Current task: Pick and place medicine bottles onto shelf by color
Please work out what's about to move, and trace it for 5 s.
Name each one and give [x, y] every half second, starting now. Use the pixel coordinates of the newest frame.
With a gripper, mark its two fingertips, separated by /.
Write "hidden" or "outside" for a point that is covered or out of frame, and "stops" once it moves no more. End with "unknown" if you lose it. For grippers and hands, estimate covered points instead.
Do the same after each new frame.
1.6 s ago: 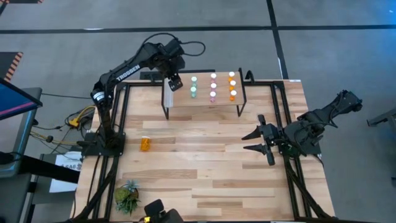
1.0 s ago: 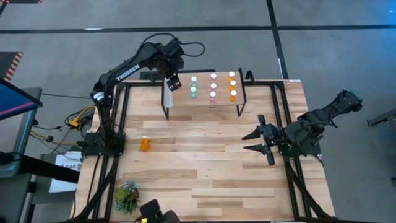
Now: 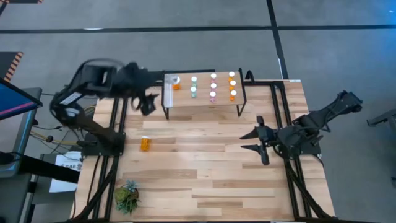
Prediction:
large orange pill bottle with white cap: [145, 144] [145, 144] [145, 144] [145, 144] [145, 142] [150, 142] [162, 144] [174, 146] [179, 143] [185, 141] [187, 141]
robot's left gripper: [153, 84]/[158, 94] [151, 121]/[155, 131] [147, 144]/[152, 152] [136, 142]/[144, 151] [139, 142]/[147, 150] [142, 142]/[150, 148] [144, 143]/[149, 148] [173, 146]/[174, 153] [181, 139]/[180, 148] [189, 140]/[189, 149] [190, 139]/[190, 147]
robot's right gripper: [241, 147]/[241, 139] [240, 146]/[239, 138] [240, 146]/[239, 138] [240, 146]/[240, 138] [240, 146]/[240, 138] [240, 146]/[239, 138] [240, 146]/[239, 138] [239, 146]/[238, 138] [223, 150]/[222, 141] [210, 143]/[209, 134] [197, 144]/[196, 130]

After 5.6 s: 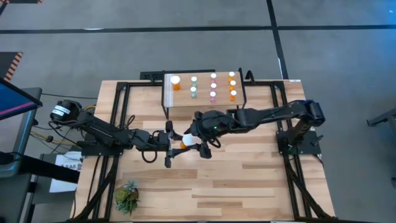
large orange pill bottle with white cap: [187, 141] [187, 142] [187, 141] [186, 133] [187, 138] [188, 144] [188, 148] [188, 151] stops
robot's left gripper: [190, 140]/[190, 149] [190, 141]/[190, 149] [190, 140]/[190, 148] [187, 131]/[189, 141] [186, 133]/[187, 144] [177, 131]/[179, 142] [172, 131]/[175, 142] stops
robot's right gripper: [186, 148]/[185, 134] [187, 150]/[185, 136] [187, 146]/[186, 137] [186, 138]/[185, 129] [188, 141]/[187, 132] [190, 148]/[189, 139] [188, 155]/[187, 147] [187, 156]/[186, 149] [188, 157]/[187, 149] [190, 159]/[189, 149] [197, 159]/[197, 149]

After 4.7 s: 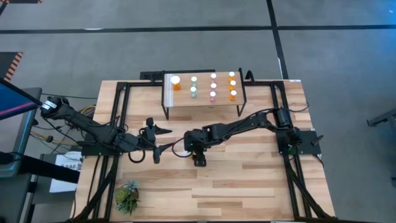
robot's left gripper: [173, 132]/[175, 143] [176, 136]/[178, 147] [183, 143]/[184, 153] [183, 141]/[186, 151] [176, 141]/[179, 150] [178, 140]/[181, 149] [177, 139]/[181, 147] [180, 143]/[183, 151] [181, 140]/[185, 149] [180, 139]/[184, 148] [176, 136]/[181, 145]
robot's right gripper: [192, 159]/[191, 149] [199, 161]/[198, 150] [204, 162]/[203, 151] [198, 162]/[199, 152] [196, 162]/[197, 152] [194, 160]/[195, 151] [194, 160]/[196, 150] [194, 160]/[196, 150] [194, 160]/[196, 150] [195, 160]/[196, 151] [198, 159]/[200, 149]

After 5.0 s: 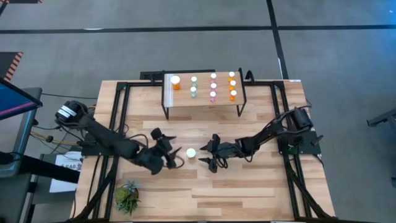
robot's left gripper: [176, 136]/[181, 145] [185, 149]/[185, 149] [191, 152]/[191, 152] [195, 155]/[195, 155] [194, 154]/[194, 154] [193, 154]/[193, 154] [194, 154]/[194, 154] [195, 151]/[195, 151] stops
robot's right gripper: [198, 159]/[200, 149] [208, 151]/[211, 141] stops

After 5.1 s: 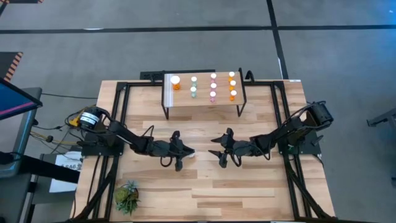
large orange pill bottle with white cap: [191, 154] [191, 154] [191, 154] [191, 154] [191, 154] [191, 154] [191, 154] [191, 154] [192, 155] [195, 163] [198, 174]
robot's left gripper: [194, 150]/[194, 151] [191, 147]/[191, 153] [192, 150]/[191, 162] [192, 145]/[192, 157] [190, 138]/[191, 151] [184, 142]/[186, 154] [180, 135]/[184, 146] [182, 132]/[187, 142] [184, 137]/[188, 147] [184, 147]/[187, 158] [183, 148]/[186, 159]
robot's right gripper: [208, 151]/[211, 141] [208, 151]/[211, 141] [208, 151]/[211, 141] [208, 151]/[211, 141] [206, 150]/[210, 141] [202, 152]/[206, 143] [193, 159]/[197, 149] [194, 160]/[198, 150] [198, 160]/[202, 150] [196, 164]/[200, 154] [197, 169]/[200, 158]

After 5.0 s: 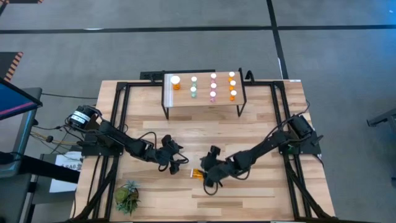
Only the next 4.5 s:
large orange pill bottle with white cap: [198, 174] [197, 173] [190, 178] [186, 181] [186, 181] [186, 181] [186, 181] [185, 180] [185, 179] [181, 177]
robot's left gripper: [183, 148]/[186, 159] [183, 148]/[186, 159] [183, 149]/[186, 160] [180, 151]/[182, 163] [172, 168]/[172, 178] [173, 167]/[173, 177] [172, 167]/[172, 177] [172, 167]/[172, 177] [172, 167]/[172, 177] [170, 162]/[170, 173]
robot's right gripper: [197, 169]/[200, 158] [200, 180]/[202, 168] [198, 179]/[200, 168] [196, 181]/[195, 170] [189, 184]/[185, 172] [189, 188]/[183, 171] [191, 187]/[184, 172] [191, 184]/[186, 172] [191, 183]/[187, 174] [189, 177]/[187, 169]

